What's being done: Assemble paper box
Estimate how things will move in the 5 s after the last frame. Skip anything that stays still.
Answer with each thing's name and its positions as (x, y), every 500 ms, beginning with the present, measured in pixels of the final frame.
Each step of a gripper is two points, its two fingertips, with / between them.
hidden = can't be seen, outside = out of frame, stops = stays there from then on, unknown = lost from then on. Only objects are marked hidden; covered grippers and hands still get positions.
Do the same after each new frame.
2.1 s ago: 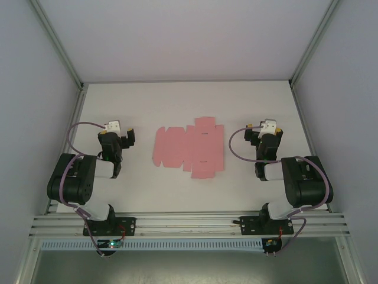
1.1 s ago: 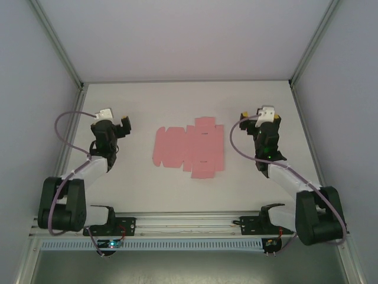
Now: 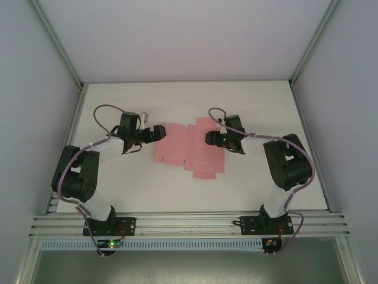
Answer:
pink paper box blank: (191, 147) (192, 145) (192, 144) (193, 131) (196, 121) (196, 118) (194, 126) (193, 141) (193, 156) (194, 159) (196, 162)
robot's left gripper: (150, 136)/(165, 132) (160, 140)/(172, 135) (169, 136)/(170, 135) (171, 127)/(171, 127) (170, 120)/(170, 120) (165, 121)/(166, 121) (155, 124)/(165, 125) (134, 131)/(153, 128) (144, 132)/(163, 131) (159, 117)/(177, 122) (179, 122)/(184, 133)
robot's right gripper: (206, 137)/(216, 139) (207, 134)/(216, 136) (207, 134)/(216, 135) (213, 123)/(224, 123) (225, 123)/(236, 122) (226, 122)/(228, 121) (225, 126)/(226, 126) (214, 133)/(214, 132) (208, 133)/(208, 133) (203, 133)/(203, 133) (202, 136)/(202, 136)

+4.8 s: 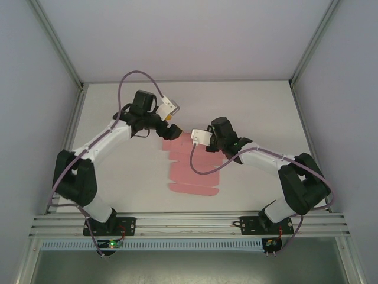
pink paper box blank: (196, 161) (196, 163) (196, 162) (195, 159) (191, 154) (188, 148) (185, 142) (186, 142) (186, 142) (188, 144) (192, 145)
robot's left gripper: (172, 119)/(182, 131) (182, 131)/(185, 141) (184, 133)/(185, 134) (189, 127)/(189, 128) (191, 124)/(191, 124) (190, 124)/(193, 125) (157, 123)/(176, 124) (155, 132)/(167, 130) (167, 129)/(173, 128) (171, 128)/(171, 128) (173, 130)/(173, 130)
robot's right gripper: (203, 134)/(203, 134) (203, 135)/(204, 134) (204, 135)/(204, 135) (206, 133)/(206, 133) (203, 132)/(203, 132) (203, 131)/(204, 131) (205, 125)/(205, 125) (206, 127)/(206, 127) (205, 127)/(205, 127) (208, 126)/(208, 126) (210, 126)/(210, 126)

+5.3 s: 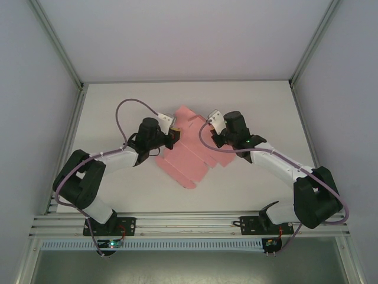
pink paper box blank: (194, 146) (194, 150) (194, 152) (194, 153) (196, 154) (194, 151) (190, 150) (191, 155) stops
robot's left gripper: (181, 132)/(181, 132) (185, 138)/(185, 139) (184, 138)/(185, 139) (185, 140)/(185, 141) (189, 143)/(190, 144) (176, 140)/(193, 153) (147, 128)/(168, 131) (130, 129)/(150, 125) (123, 129)/(142, 122) (137, 125)/(155, 120) (152, 125)/(167, 124)
robot's right gripper: (212, 128)/(212, 127) (209, 131)/(209, 131) (207, 132)/(208, 132) (208, 134)/(208, 133) (209, 135)/(209, 135) (208, 132)/(208, 132) (205, 128)/(205, 128) (197, 132)/(197, 132) stops

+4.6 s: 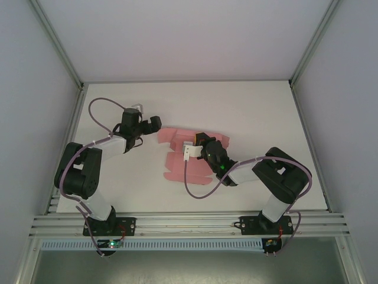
robot's left gripper: (141, 124)/(158, 120) (156, 127)/(169, 126) (164, 133)/(173, 134) (167, 136)/(174, 137) (167, 138)/(173, 138) (163, 142)/(170, 141) (158, 138)/(169, 137) (171, 142)/(179, 143) (175, 145)/(181, 147) (174, 145)/(181, 147) (175, 146)/(182, 150)

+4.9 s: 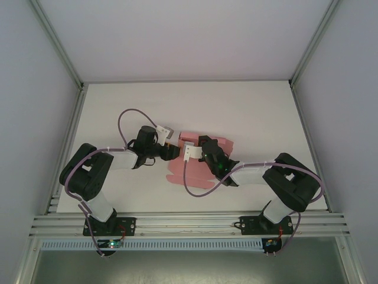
robot's left gripper: (174, 146)/(181, 150) (178, 144)/(184, 148) (180, 142)/(185, 145) (181, 140)/(184, 141) (182, 138)/(183, 139) (180, 138)/(182, 138) (180, 138)/(181, 139) (175, 140)/(182, 142) (172, 141)/(182, 144) (177, 140)/(182, 142) (180, 141)/(181, 142)

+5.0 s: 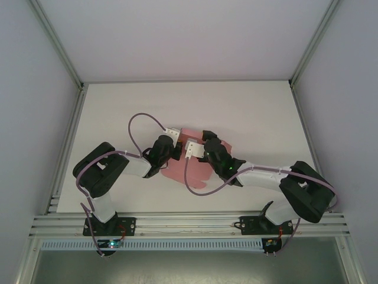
pink paper box blank: (193, 157) (190, 156) (191, 151) (191, 153) (191, 153) (192, 147) (192, 142) (192, 136) stops
robot's left gripper: (180, 141)/(181, 142) (175, 140)/(176, 140) (176, 136)/(176, 136) (178, 138)/(179, 139) (180, 139)/(181, 139) (181, 137)/(182, 138) (179, 132)/(179, 132) (172, 127)/(172, 127) (174, 128)/(174, 128) stops
robot's right gripper: (198, 143)/(202, 133) (216, 125)/(237, 111) (219, 133)/(238, 121) (210, 135)/(227, 123) (205, 132)/(223, 120) (210, 125)/(231, 117) (216, 126)/(238, 119) (233, 131)/(241, 131) (222, 132)/(222, 132) (213, 128)/(215, 128) (207, 128)/(212, 127)

